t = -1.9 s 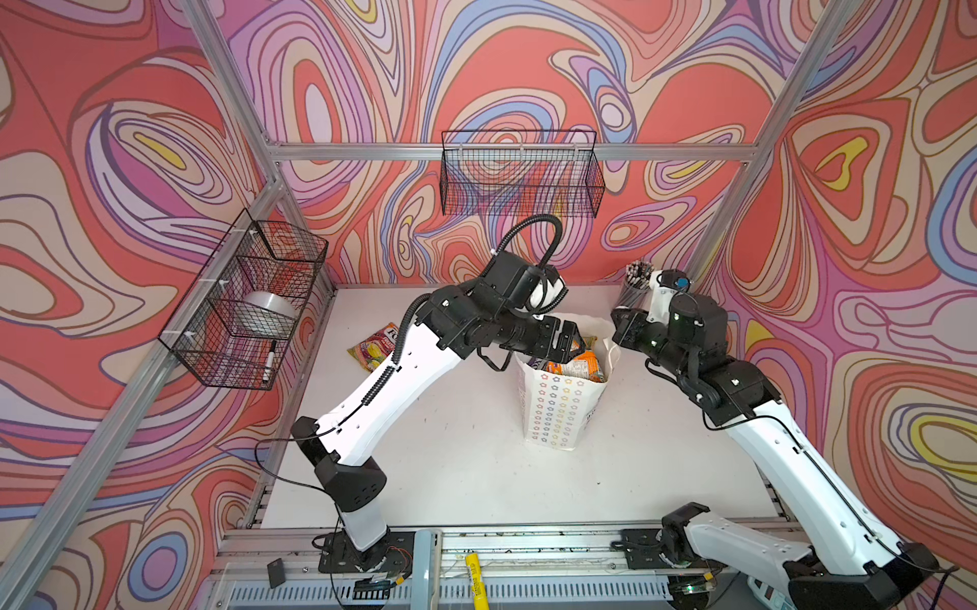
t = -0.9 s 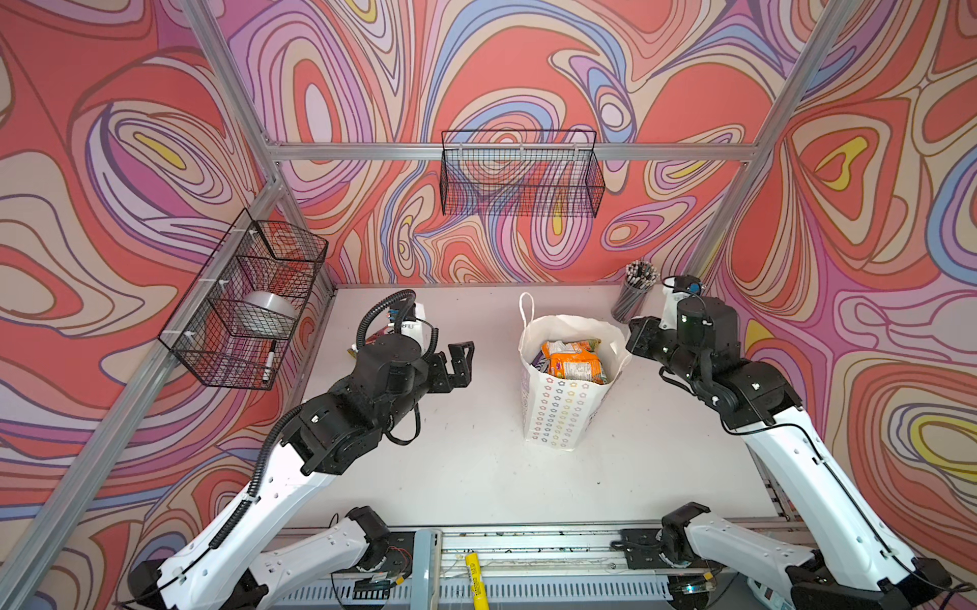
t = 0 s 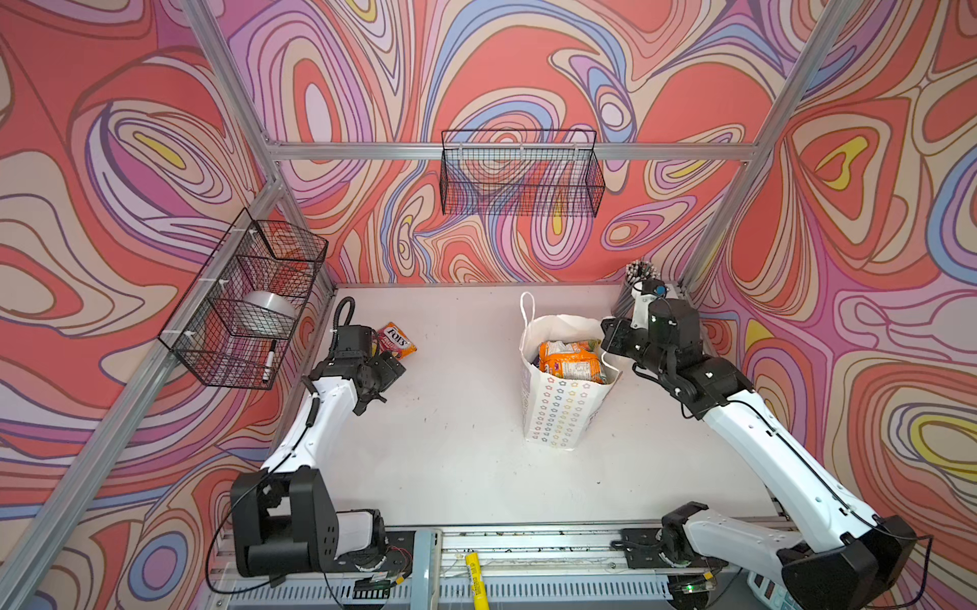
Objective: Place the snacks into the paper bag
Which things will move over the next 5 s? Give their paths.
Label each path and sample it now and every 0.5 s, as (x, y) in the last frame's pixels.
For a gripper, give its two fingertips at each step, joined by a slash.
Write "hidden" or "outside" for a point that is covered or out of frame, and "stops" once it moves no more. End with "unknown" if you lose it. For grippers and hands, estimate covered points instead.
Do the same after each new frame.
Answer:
robot's left gripper: (366, 398)/(396, 370) (359, 383)/(380, 353) (360, 356)/(378, 332) (366, 359)/(386, 338) (370, 369)/(392, 346) (381, 360)/(390, 349) (381, 355)/(384, 350) (373, 375)/(395, 345) (375, 369)/(393, 344) (380, 367)/(393, 350) (386, 360)/(388, 355)
robot's right gripper: (603, 323)/(603, 323) (609, 325)/(609, 325) (625, 329)/(625, 329) (639, 331)/(639, 331) (640, 331)/(640, 331) (644, 336)/(644, 336) (642, 333)/(642, 333) (632, 327)/(632, 327) (629, 323)/(629, 323) (634, 327)/(634, 327) (640, 330)/(640, 330)

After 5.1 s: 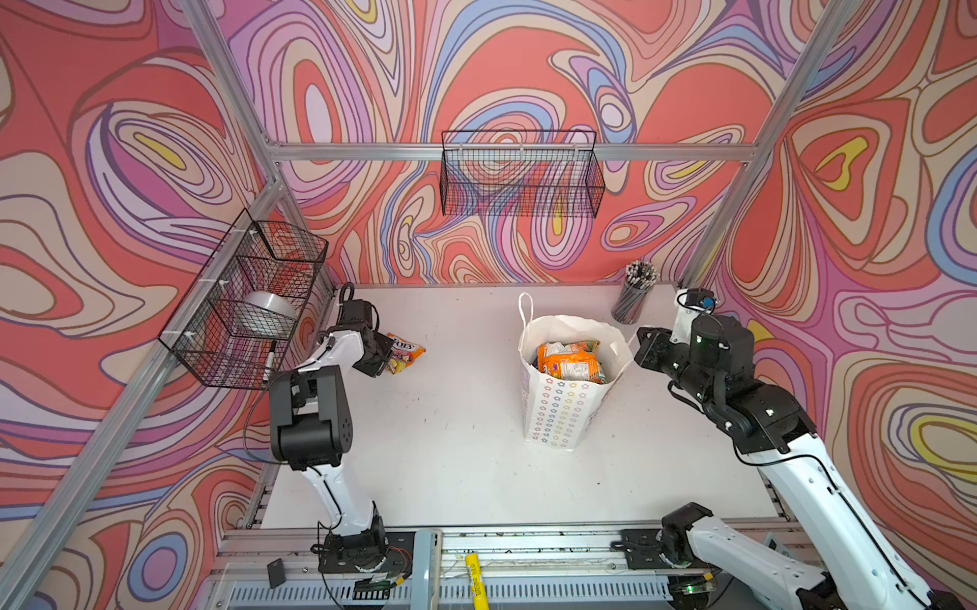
colorful Fox's candy pouch: (398, 352) (385, 320) (465, 286) (581, 317) (574, 348) (572, 360) (568, 362) (567, 363) (566, 363) stops
robot's left gripper: (385, 361)/(388, 357) (374, 333)/(376, 330) (450, 295)/(452, 294) (566, 315)/(569, 315) (560, 337)/(562, 338) (551, 353)/(561, 355) (554, 325)/(576, 329) (565, 355)/(586, 361) (562, 350)/(594, 358) (490, 296)/(533, 301) (515, 301)/(534, 300)

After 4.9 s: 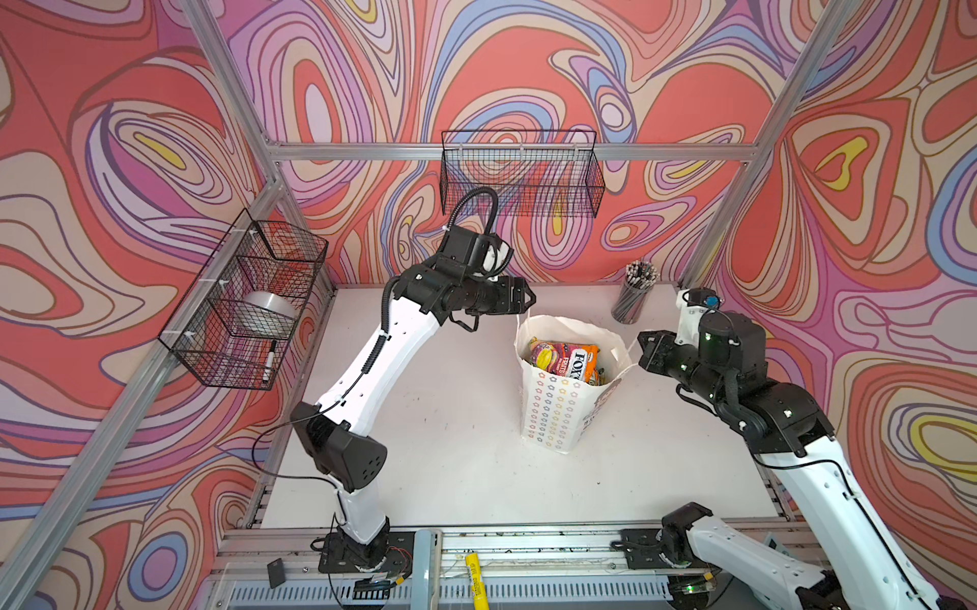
colorful Fox's candy pouch: (563, 361) (548, 342) (530, 339) (520, 348) stops
white dotted paper bag: (568, 381) (554, 362) (536, 359) (526, 367) stops
robot's left gripper: (503, 302)/(534, 300) (542, 299)/(542, 299) (508, 279)/(508, 279) (499, 312)/(499, 311) (468, 311)/(495, 291) (409, 341)/(443, 327) (361, 404)/(400, 386) (355, 391)/(393, 381) (364, 372)/(401, 366) (368, 371)/(405, 367) (372, 371)/(409, 368)
robot's right gripper: (640, 335)/(640, 335) (609, 313)/(609, 313) (587, 270)/(587, 270) (570, 293)/(570, 293) (570, 279)/(595, 296) (642, 285)/(673, 304) (617, 355)/(657, 362) (635, 353)/(673, 362) (631, 360)/(666, 368) (623, 352)/(657, 357) (621, 352)/(654, 357)

